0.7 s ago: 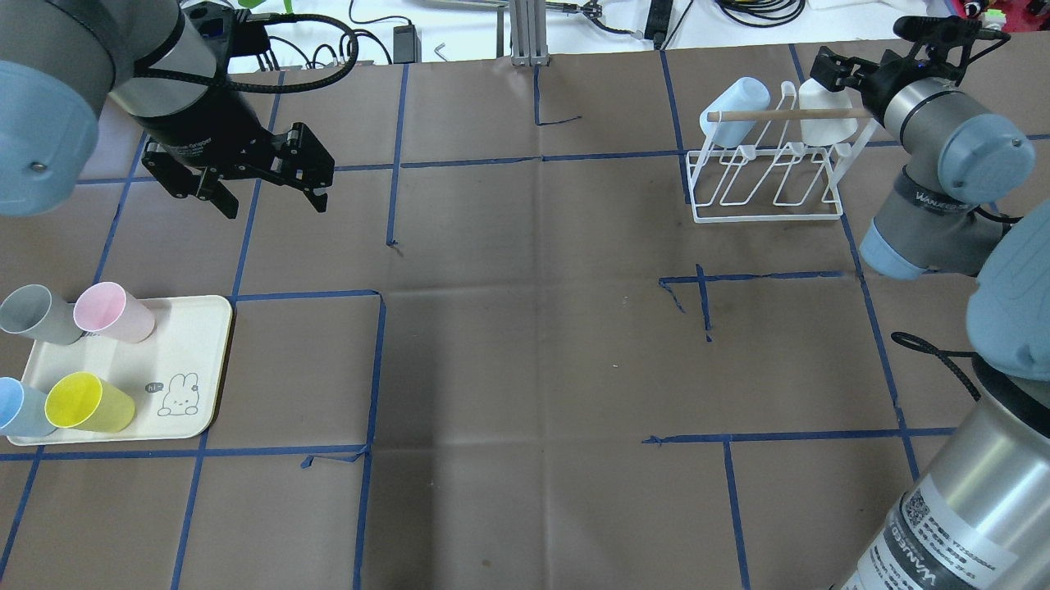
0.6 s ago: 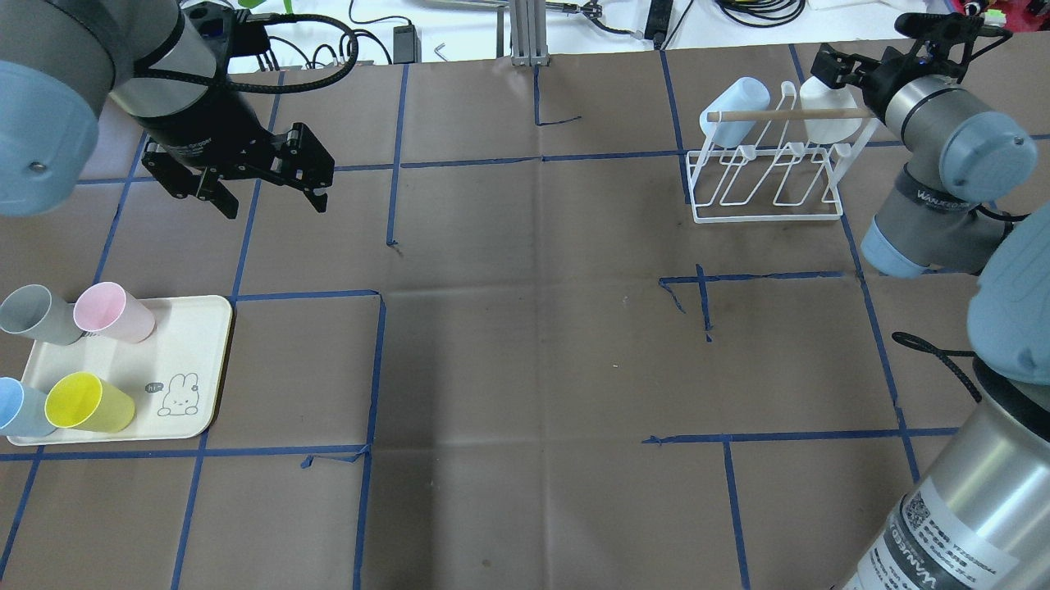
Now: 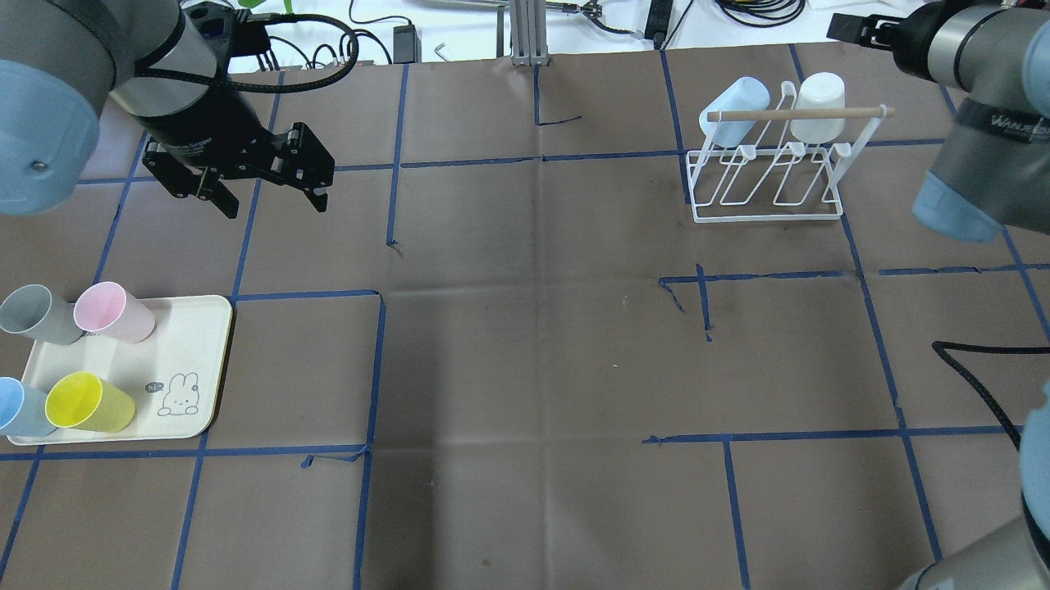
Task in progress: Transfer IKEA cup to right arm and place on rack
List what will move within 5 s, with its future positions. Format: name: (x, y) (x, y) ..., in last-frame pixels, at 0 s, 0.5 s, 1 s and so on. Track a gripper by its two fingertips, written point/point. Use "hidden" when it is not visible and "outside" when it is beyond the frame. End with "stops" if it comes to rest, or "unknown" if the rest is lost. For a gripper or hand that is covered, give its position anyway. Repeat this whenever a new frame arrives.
robot's right gripper: (835, 24)/(898, 33) (808, 63)/(876, 76) (765, 153)/(840, 167) (767, 226)/(854, 235) (751, 204)/(839, 208) (716, 194)/(804, 191) (725, 195)/(813, 190) stops

